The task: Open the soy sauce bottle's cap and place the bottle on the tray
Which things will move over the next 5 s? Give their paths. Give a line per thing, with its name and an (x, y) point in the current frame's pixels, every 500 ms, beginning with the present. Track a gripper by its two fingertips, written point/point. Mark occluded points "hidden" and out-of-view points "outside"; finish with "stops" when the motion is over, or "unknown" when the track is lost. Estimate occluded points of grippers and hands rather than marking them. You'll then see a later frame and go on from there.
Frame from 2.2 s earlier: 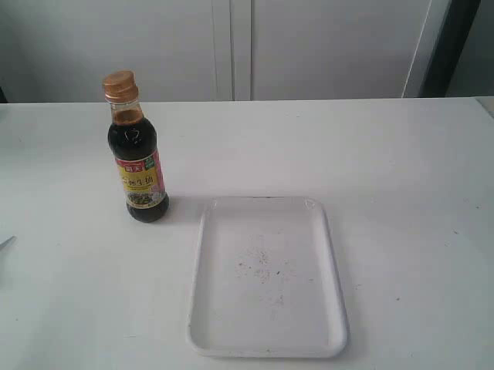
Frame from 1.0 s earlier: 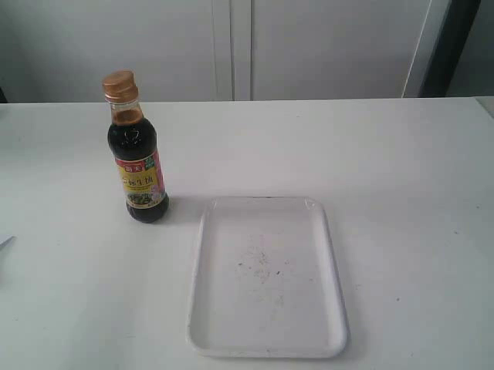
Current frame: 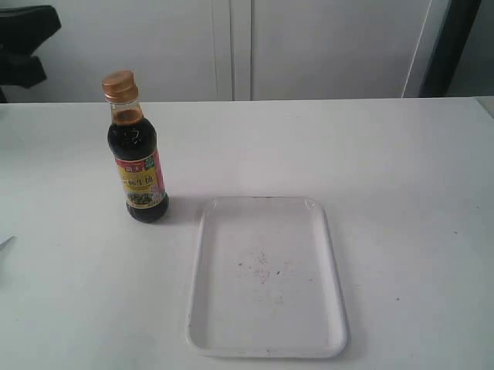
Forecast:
robot's left gripper: (56, 15)/(58, 15) (108, 20)/(111, 21) (107, 38)/(140, 55) (120, 73)/(152, 93) (124, 110)/(156, 132) (134, 139)/(167, 159) (139, 147)/(173, 167) (140, 147)/(173, 168) (146, 150)/(170, 165) (151, 151)/(175, 167) (151, 151)/(175, 167)

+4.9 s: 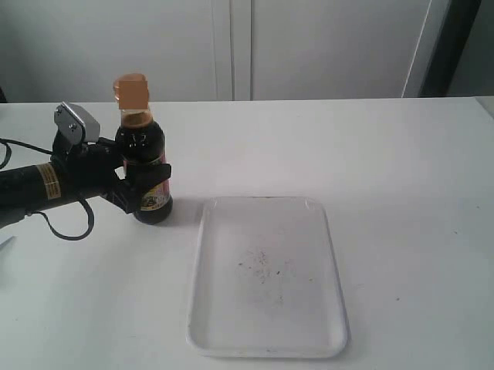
robot's right gripper: outside outside outside outside outside outside (365, 63)/(365, 63) (300, 95)/(300, 95) (233, 115)/(233, 115) (202, 108)/(202, 108) (176, 103)/(176, 103)

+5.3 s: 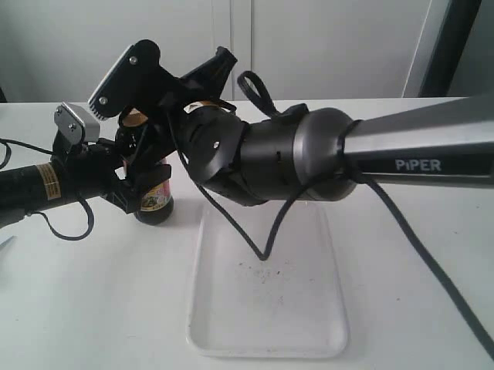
robot's right gripper: (158, 93)/(158, 93) (151, 89)/(151, 88) (135, 73)/(135, 72) (123, 40)/(123, 40) (175, 56)/(175, 56) (181, 79)/(181, 79) (239, 174)/(239, 174) (323, 153)/(323, 153) (406, 125)/(406, 125) (461, 128)/(461, 128) (462, 131)/(462, 131)

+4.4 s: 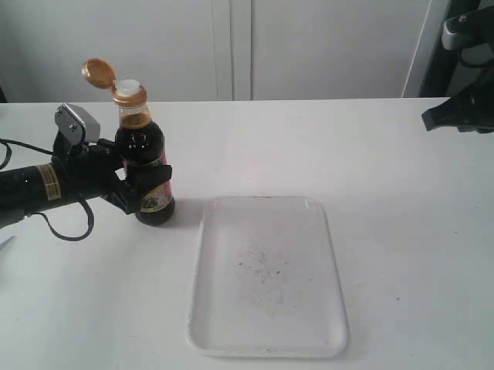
dark soy sauce bottle with orange flip cap: (144, 154) (141, 154) (147, 131) (166, 119) (234, 150) (254, 186) (262, 203) stops
robot's left gripper: (153, 152)/(175, 169) (150, 151)/(173, 168) (137, 112)/(164, 126) (178, 124)/(203, 141) (245, 149)/(270, 176) (266, 174)/(295, 206) (268, 198)/(295, 228) (264, 177)/(305, 217) (263, 172)/(304, 213) (261, 125)/(307, 169) (249, 84)/(301, 130)

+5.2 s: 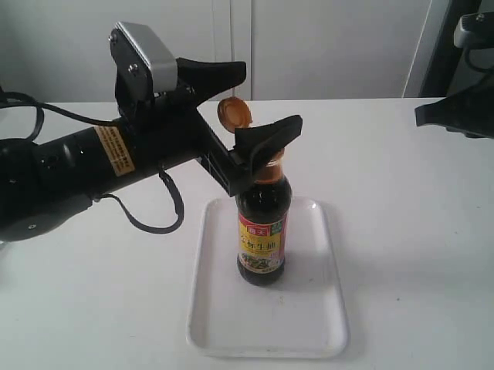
robot's left gripper: (246, 72)/(300, 118) (211, 29)/(274, 69) (172, 31)/(175, 32) (74, 55)/(77, 57) (8, 128)/(12, 129) outside outside outside outside stops
robot's right gripper: (448, 125)/(448, 125) (448, 125)/(448, 125) (448, 125)/(448, 125) (448, 125)/(448, 125) (448, 125)/(448, 125) (456, 173)/(456, 173) outside outside outside outside outside

